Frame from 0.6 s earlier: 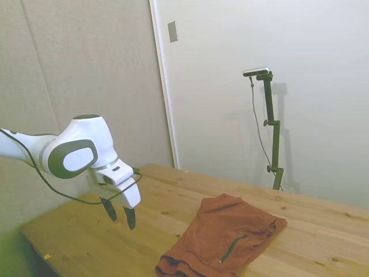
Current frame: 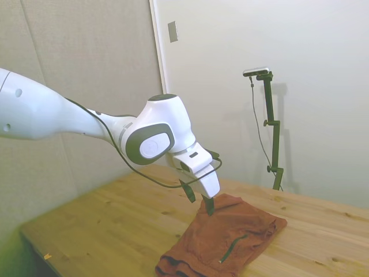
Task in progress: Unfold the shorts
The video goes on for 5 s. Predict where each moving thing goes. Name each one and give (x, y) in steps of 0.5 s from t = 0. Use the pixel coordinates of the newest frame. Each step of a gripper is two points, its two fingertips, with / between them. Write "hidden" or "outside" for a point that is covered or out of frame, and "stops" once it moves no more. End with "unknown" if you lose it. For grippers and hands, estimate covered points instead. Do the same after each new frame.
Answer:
rust-red shorts: (219, 238) (219, 238) (219, 238) (219, 238) (219, 238) (219, 237) (219, 235) (217, 230) (213, 227) (213, 229) (213, 230)
gripper: (198, 208)/(182, 197) (247, 208)/(233, 194) (270, 225)/(259, 205) (273, 231)/(263, 212) (272, 234)/(266, 221) (270, 227)/(268, 224) (248, 198)/(248, 198) (202, 166)/(202, 166) (162, 170)/(162, 170) (160, 179)/(160, 179) (169, 170)/(162, 170)

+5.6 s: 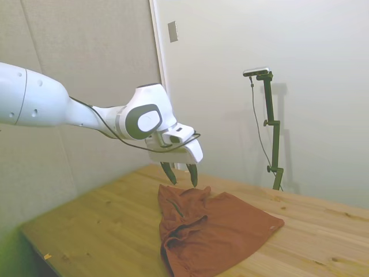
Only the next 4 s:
rust-red shorts: (213, 230) (213, 230) (213, 230) (212, 230) (212, 230) (212, 230) (211, 230) (205, 229) (199, 228)
gripper: (199, 187)/(180, 184) (212, 208)/(190, 204) (214, 219)/(192, 214) (212, 221)/(190, 216) (207, 222)/(192, 218) (203, 219)/(199, 218) (200, 214)/(200, 214) (163, 203)/(163, 203) (121, 224)/(121, 224)

